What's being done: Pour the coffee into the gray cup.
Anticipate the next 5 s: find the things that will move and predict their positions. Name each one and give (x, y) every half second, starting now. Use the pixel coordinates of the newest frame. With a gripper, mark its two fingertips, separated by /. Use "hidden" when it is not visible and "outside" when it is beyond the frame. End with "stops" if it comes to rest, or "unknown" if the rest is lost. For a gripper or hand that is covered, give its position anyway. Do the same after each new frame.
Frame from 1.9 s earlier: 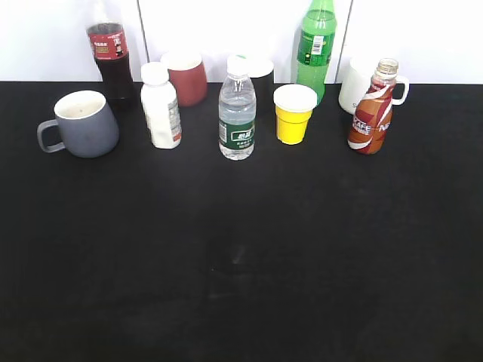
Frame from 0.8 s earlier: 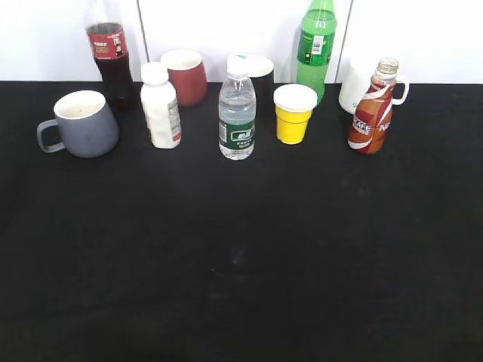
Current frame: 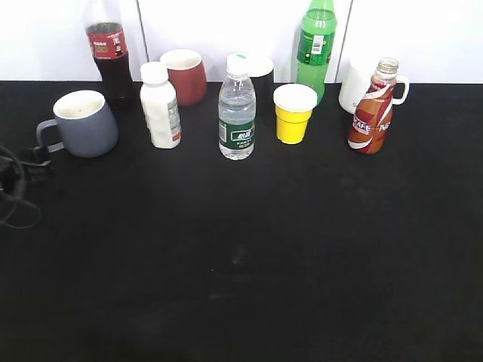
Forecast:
gray mug: (82, 124) (82, 124) (80, 123) (70, 114) (52, 117) (149, 143) (158, 148) stops
Nescafe coffee bottle: (374, 109) (374, 109) (374, 109) (374, 109) (374, 109) (374, 109) (374, 109) (374, 109) (374, 108) (375, 108) (365, 95)
robot's left gripper: (6, 158)/(41, 154) (12, 148)/(45, 144) (31, 132)/(56, 130) (49, 126)/(53, 126) (1, 114)/(5, 114) (121, 122)/(125, 123) (127, 123)/(130, 125) stops
robot's right gripper: outside outside outside outside outside outside outside (448, 104)/outside (369, 139)/(412, 134) (352, 126)/(390, 123) (350, 125)/(378, 122)

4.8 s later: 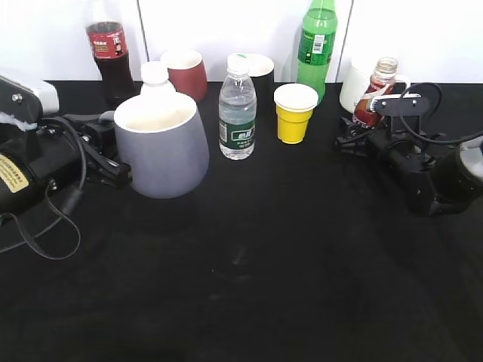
gray mug: (158, 145) (158, 143) (158, 141) (165, 152) (171, 161) (172, 164) (174, 168) stops
Nescafe coffee bottle: (374, 107) (348, 69) (299, 41) (267, 59) (242, 72) (240, 71) (237, 71) stops
robot's left gripper: (126, 120)/(130, 121) (126, 117)/(130, 118) (126, 116)/(129, 118) (141, 133)/(145, 135) (141, 126)/(145, 128) (145, 127)/(149, 130) stops
robot's right gripper: (349, 125)/(380, 122) (361, 116)/(392, 112) (267, 80)/(299, 63) (243, 103)/(263, 65) (250, 81)/(261, 38) (252, 70)/(260, 26) (252, 69)/(259, 25) (252, 68)/(256, 25) (253, 65)/(256, 22) stops

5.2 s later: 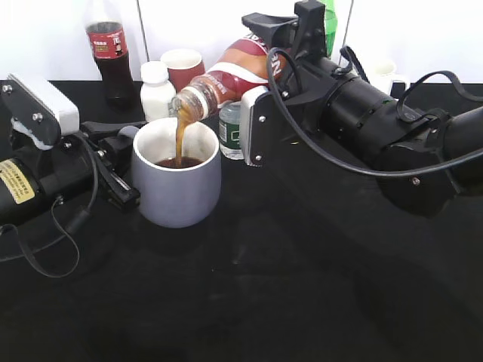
gray mug: (174, 172) (174, 172) (174, 173) (174, 173) (174, 173) (133, 152) (92, 132) (63, 117) (82, 121) (84, 124) (84, 124)
Nescafe coffee bottle: (234, 72) (233, 74) (232, 76) (232, 76) (232, 75) (241, 60) (250, 44) (257, 32) (262, 27) (263, 26) (341, 30)
robot's left gripper: (146, 131)/(150, 133) (146, 130)/(150, 133) (146, 130)/(150, 133) (146, 129)/(150, 132) (146, 129)/(150, 132) (139, 122)/(144, 125) (21, 109)/(27, 110) (17, 117)/(22, 116) (48, 118)/(53, 118) (37, 130)/(60, 129) (11, 134)/(36, 132)
robot's right gripper: (252, 64)/(254, 21) (249, 65)/(250, 22) (249, 64)/(248, 22) (248, 63)/(248, 21) (248, 63)/(248, 21) (234, 62)/(265, 28) (233, 60)/(266, 27) (233, 58)/(267, 29) (239, 55)/(274, 27) (239, 54)/(274, 27) (251, 52)/(288, 32)

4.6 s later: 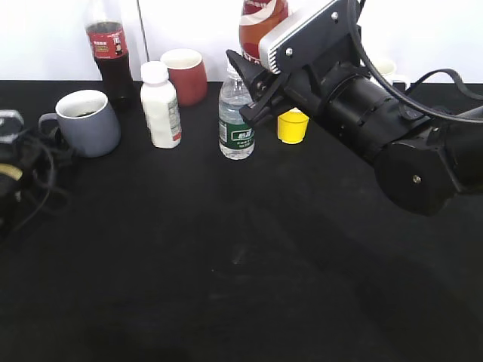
Nescafe coffee bottle: (263, 26) (360, 32) (426, 44) (392, 75) (366, 98) stops
robot's left gripper: (34, 136)/(57, 135) (23, 130)/(50, 129) (76, 139)/(100, 143) (82, 140)/(105, 145) (82, 140)/(105, 145) (63, 205)/(101, 213) outside/(10, 224) outside stops
robot's right gripper: (239, 54)/(274, 27) (267, 51)/(305, 37) (393, 85)/(429, 81) (348, 116)/(376, 114) (359, 131)/(395, 128) (382, 189)/(421, 184) (465, 127)/outside outside stops

